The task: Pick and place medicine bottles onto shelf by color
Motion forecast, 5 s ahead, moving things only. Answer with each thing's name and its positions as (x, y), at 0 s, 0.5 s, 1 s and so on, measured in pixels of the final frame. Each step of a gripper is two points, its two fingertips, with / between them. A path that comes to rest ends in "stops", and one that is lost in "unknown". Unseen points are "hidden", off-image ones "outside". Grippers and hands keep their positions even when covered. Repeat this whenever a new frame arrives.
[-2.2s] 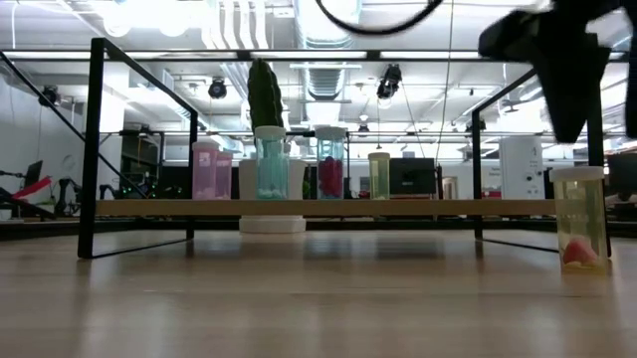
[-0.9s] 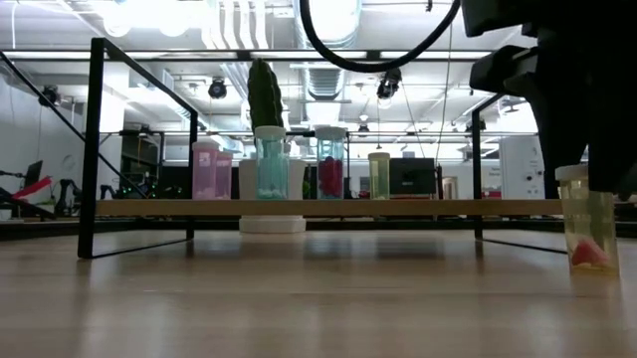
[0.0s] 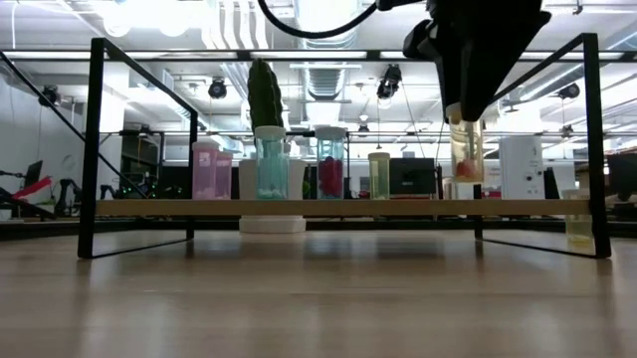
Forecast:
yellow bottle with red pills: (466, 143) (451, 153) (453, 163) stops
robot's right gripper: (468, 116)/(456, 120) (450, 125)/(441, 127) (456, 141)/(447, 141) (456, 128)/(444, 130) outside outside outside outside stops

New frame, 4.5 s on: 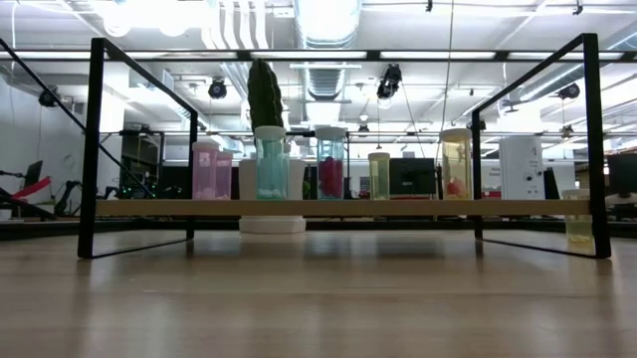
yellow bottle with yellow pills: hidden hidden hidden hidden (380, 97) (391, 134) (387, 154) (384, 159) (377, 169) stops
robot's left gripper: outside outside outside outside (369, 74)/(373, 65) (380, 125)/(384, 121) (377, 134)/(382, 131) (376, 138)/(380, 133) (369, 149)/(375, 144) (369, 147)/(377, 140) (320, 12)/outside

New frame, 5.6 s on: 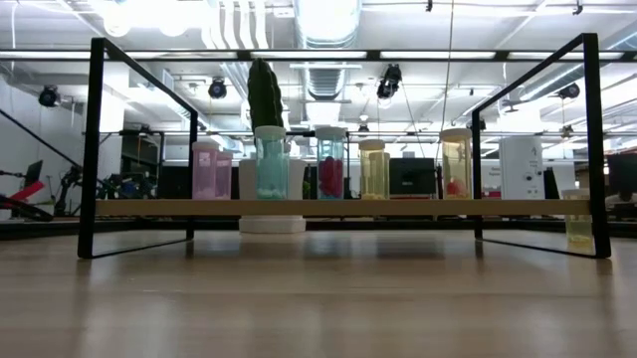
yellow bottle with yellow pills: (372, 171) (372, 171) (372, 171) (372, 171) (372, 171) (372, 171) (410, 158) (430, 161) (434, 170) stops
robot's right gripper: outside outside/(365, 9) (381, 92)/(376, 101) (373, 116)/(368, 123) (375, 144)/(368, 147) (374, 146)/(371, 147) (411, 114)/(408, 117) (439, 132)/(436, 134) (434, 148)/(432, 150) (429, 142)/(426, 145) (415, 77)/(414, 86)

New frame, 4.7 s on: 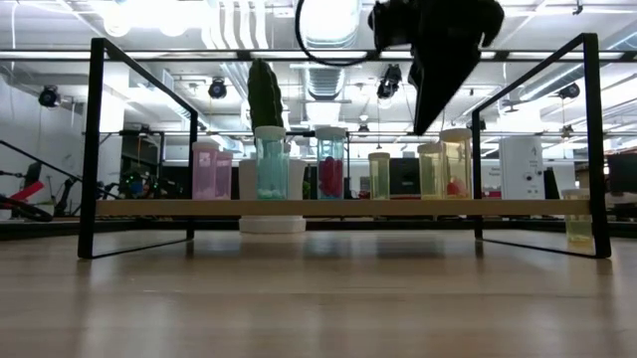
teal medicine bottle: hidden hidden hidden hidden hidden hidden hidden hidden hidden (268, 53) (282, 128)
robot's left gripper: outside outside outside outside outside outside outside outside outside (266, 53)/(264, 41) (279, 118)/(276, 116)
robot's right gripper: (422, 127)/(419, 132) (408, 36)/(407, 42) outside outside outside outside outside outside outside outside outside

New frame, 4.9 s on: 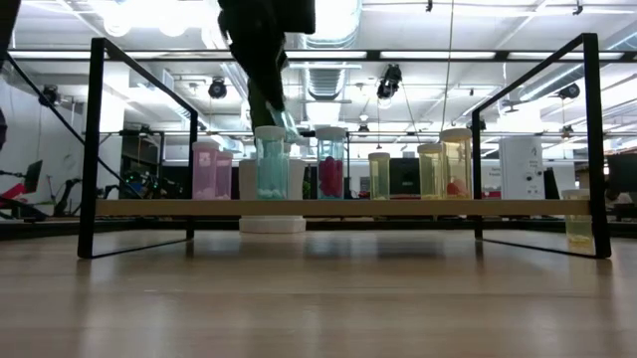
teal medicine bottle: (284, 121) (276, 155) (278, 164) (279, 168) (279, 170) (279, 171) (278, 172) stops
robot's left gripper: (280, 109)/(279, 107) (272, 142)/(268, 140) (277, 155)/(273, 154) (278, 157)/(274, 156) (276, 159)/(272, 158) (282, 160)/(279, 159) (279, 163)/(275, 162) (282, 158)/(277, 156) (287, 86)/(282, 77) (273, 78)/(272, 76) (263, 142)/(263, 142)

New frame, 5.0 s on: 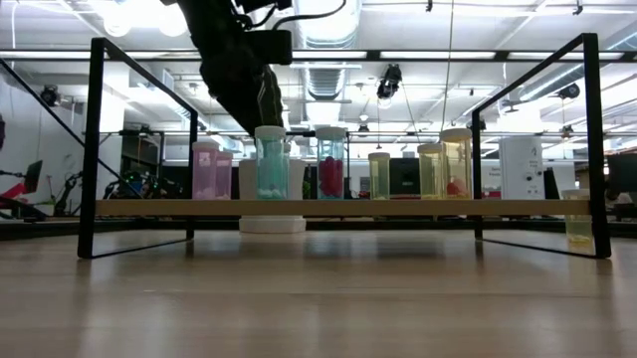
robot's left gripper: (263, 142)/(263, 142) (261, 163)/(261, 163) (265, 163)/(265, 163) (282, 49)/(282, 49) outside outside outside outside outside outside outside

